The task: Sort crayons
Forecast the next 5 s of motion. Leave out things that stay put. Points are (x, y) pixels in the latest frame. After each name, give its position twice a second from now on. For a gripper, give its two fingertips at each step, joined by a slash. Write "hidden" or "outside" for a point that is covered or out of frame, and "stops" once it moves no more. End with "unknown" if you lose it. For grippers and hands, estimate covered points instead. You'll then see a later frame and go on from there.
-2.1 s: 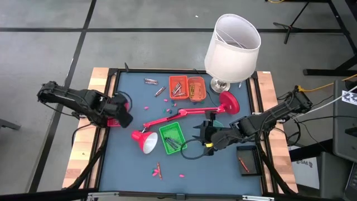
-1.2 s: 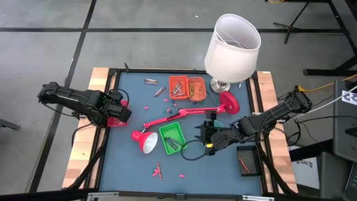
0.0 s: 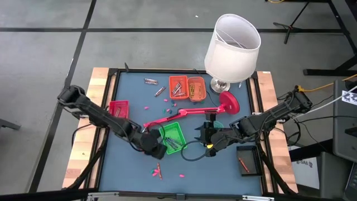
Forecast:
robot's left gripper: (161, 156)/(163, 157) (154, 168)/(157, 168) (155, 166)/(158, 167) (157, 163)/(160, 163) (157, 168)/(159, 169) (165, 169)/(167, 169) (158, 168)/(160, 168) (157, 165)/(159, 166) (156, 164)/(157, 165) (158, 167)/(159, 168) (158, 167)/(160, 167)

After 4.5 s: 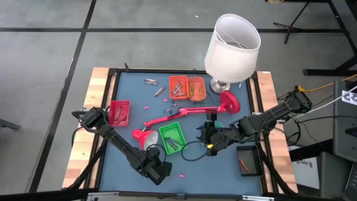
orange crayon: hidden hidden hidden hidden hidden hidden hidden (178, 145) (186, 142) (195, 139) (202, 136)
robot's left gripper: (158, 167)/(159, 168) (158, 167)/(160, 167) (158, 166)/(160, 167) (159, 167)/(160, 168) (160, 166)/(161, 166) (161, 165)/(161, 165) (166, 163)/(166, 163) (178, 146)/(178, 146) (196, 140)/(196, 140) (201, 139)/(201, 139) (202, 137)/(202, 137)
robot's right gripper: (196, 137)/(197, 129) (196, 137)/(197, 129) (196, 137)/(197, 129) (196, 137)/(197, 129) (196, 137)/(197, 129) (196, 137)/(197, 129) (200, 135)/(200, 128) (209, 124)/(211, 116) (201, 140)/(201, 133) (198, 145)/(197, 137) (198, 143)/(196, 135)

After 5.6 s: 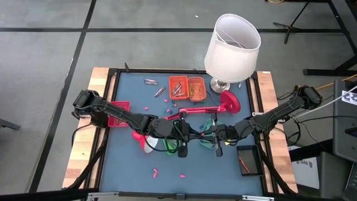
orange crayon: (202, 135) (207, 137) (222, 146) (237, 155) hidden hidden hidden hidden hidden hidden (241, 162)
robot's left gripper: (203, 134)/(203, 134) (203, 131)/(203, 134) (202, 127)/(202, 131) (197, 110)/(198, 114) (179, 101)/(180, 104) (165, 92)/(166, 95) (158, 91)/(160, 93) (156, 93)/(158, 95) (155, 91)/(156, 93) stops
robot's right gripper: (197, 138)/(197, 137) (202, 140)/(202, 139) (233, 152)/(233, 152) (247, 162)/(247, 161) (247, 165)/(248, 162) (243, 163)/(244, 159) (231, 162)/(232, 158) (226, 157)/(227, 153) (225, 157)/(226, 153) (225, 157)/(226, 153) (220, 153)/(220, 149)

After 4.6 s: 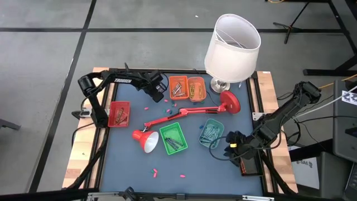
robot's left gripper: (153, 93)/(154, 94) (153, 93)/(153, 93) (155, 89)/(155, 89) (159, 88)/(159, 88) (170, 90)/(170, 90) (172, 92)/(173, 92) (179, 90)/(179, 90) (176, 85)/(177, 87) (162, 88)/(164, 89) (161, 92)/(163, 93) (161, 94)/(162, 94)
robot's right gripper: (224, 156)/(225, 152) (219, 151)/(219, 147) (226, 132)/(225, 126) (226, 117)/(226, 112) (231, 110)/(231, 105) (226, 114)/(226, 109) stops

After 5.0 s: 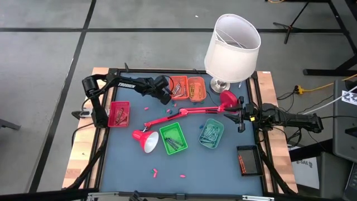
robot's left gripper: (161, 94)/(162, 94) (155, 89)/(155, 89) (126, 104)/(126, 104) (117, 111)/(118, 111) (127, 104)/(130, 106) (152, 81)/(154, 83) stops

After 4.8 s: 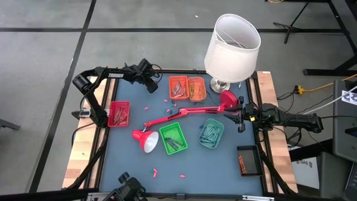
robot's left gripper: (151, 81)/(153, 83) (151, 84)/(153, 86) (152, 85)/(152, 86) (155, 89)/(155, 89) (164, 86)/(164, 87) (172, 87)/(172, 87) (179, 79)/(180, 81) (164, 67)/(165, 68) (151, 74)/(152, 76) (149, 79)/(150, 81) (149, 80)/(150, 82)

